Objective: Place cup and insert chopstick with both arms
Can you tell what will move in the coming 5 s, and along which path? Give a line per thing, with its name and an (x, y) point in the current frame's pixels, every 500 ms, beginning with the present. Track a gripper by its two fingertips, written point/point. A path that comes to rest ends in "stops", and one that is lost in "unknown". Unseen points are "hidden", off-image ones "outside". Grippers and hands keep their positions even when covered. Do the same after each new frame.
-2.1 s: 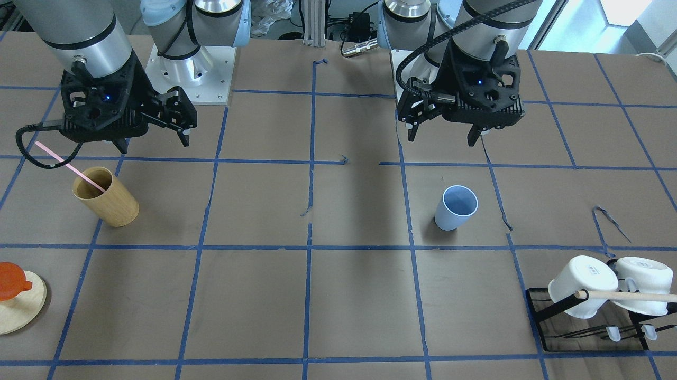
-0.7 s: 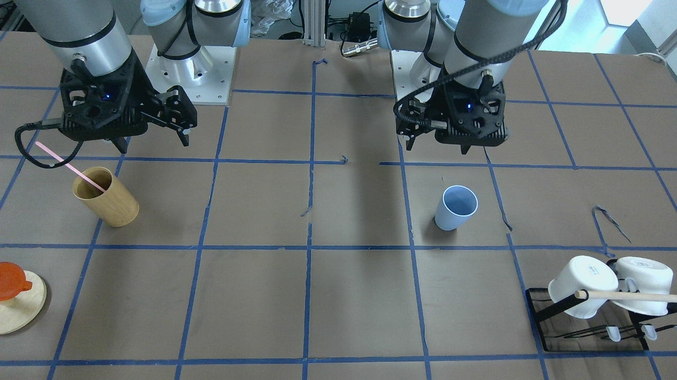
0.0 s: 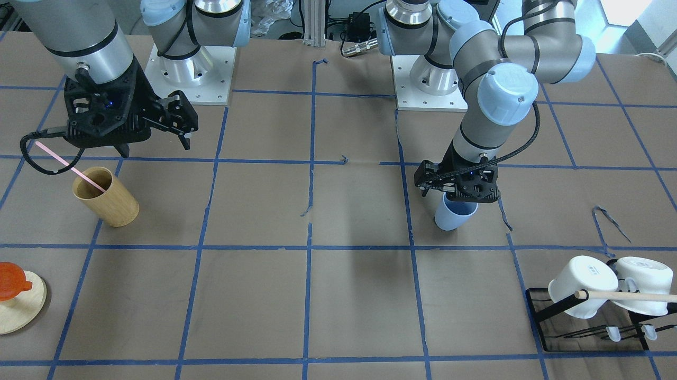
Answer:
light blue cup: (456, 208) (455, 210) (443, 217) (405, 231) (336, 263) (312, 273) stops
pink chopstick: (80, 174) (80, 174) (80, 174) (80, 174) (80, 174) (80, 174) (77, 175) (68, 170) (55, 156) (87, 153) (160, 158)
robot's left gripper: (461, 198)/(422, 196) (443, 206)/(429, 205) (435, 215)/(433, 215) (374, 233)/(372, 233) (307, 260)/(305, 260) (298, 270)/(289, 269) (337, 250)/(292, 240) (393, 161)/(344, 152) (453, 135)/(401, 126) (476, 140)/(422, 133) (479, 140)/(425, 133)
robot's right gripper: (179, 148)/(122, 156) (136, 146)/(80, 164) (69, 136)/(17, 158) (68, 134)/(24, 152) (72, 143)/(29, 159) (64, 149)/(37, 159) (57, 153)/(44, 158) (47, 154)/(43, 156) (31, 135)/(28, 136) (16, 96)/(12, 97) (123, 98)/(119, 99)

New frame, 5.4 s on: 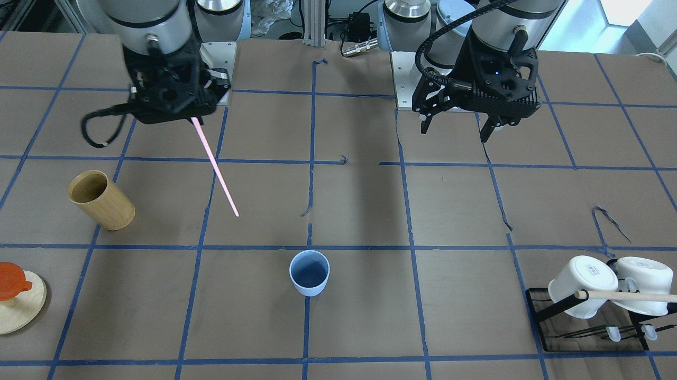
pink chopstick: (214, 163) (267, 196) (305, 221) (308, 230) (311, 239) (312, 244) stops
robot's right gripper: (213, 130)/(209, 130) (279, 166)/(275, 166) (296, 183)/(292, 184) (298, 196)/(294, 197) (301, 205)/(298, 205) (313, 206)/(287, 209) (302, 201)/(265, 204) (222, 162)/(179, 168) (206, 151)/(156, 157) (200, 149)/(144, 156) (198, 133)/(138, 140)

